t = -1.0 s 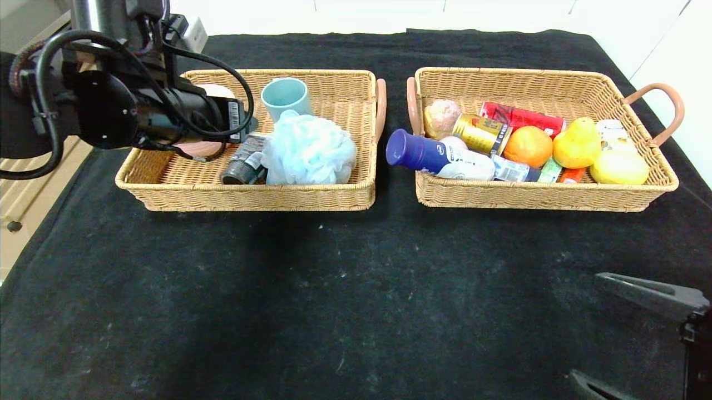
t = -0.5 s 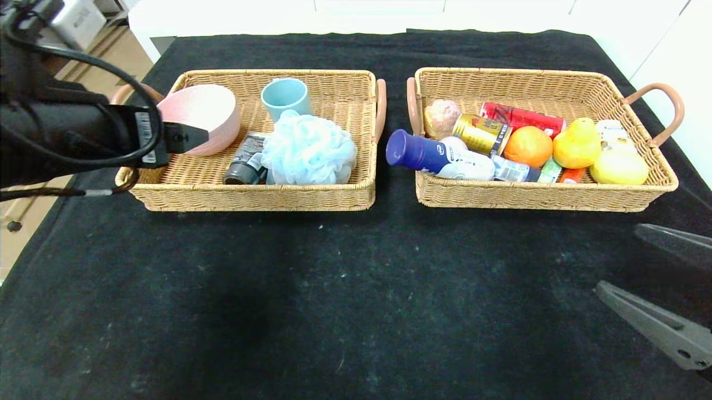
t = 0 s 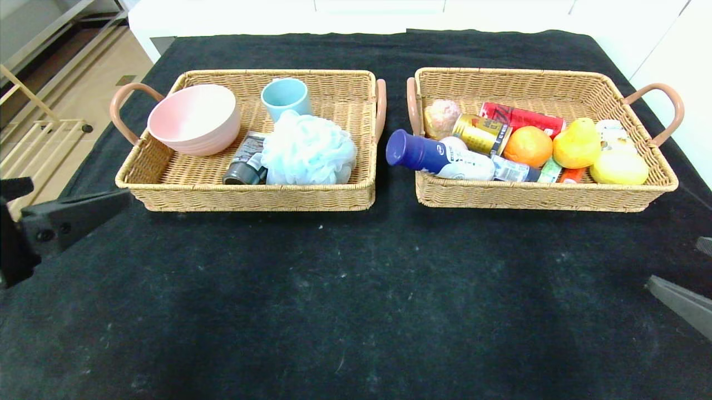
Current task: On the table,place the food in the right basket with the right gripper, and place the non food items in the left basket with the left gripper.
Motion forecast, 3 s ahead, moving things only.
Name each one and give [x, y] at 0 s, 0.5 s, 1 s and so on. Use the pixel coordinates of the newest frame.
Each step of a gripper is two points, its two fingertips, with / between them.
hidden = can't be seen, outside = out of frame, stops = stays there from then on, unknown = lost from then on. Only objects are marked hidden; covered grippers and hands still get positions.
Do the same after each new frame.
robot's left gripper: [35, 175]/[129, 184] outside outside outside outside outside outside
robot's right gripper: [651, 276]/[700, 240] outside outside outside outside outside outside

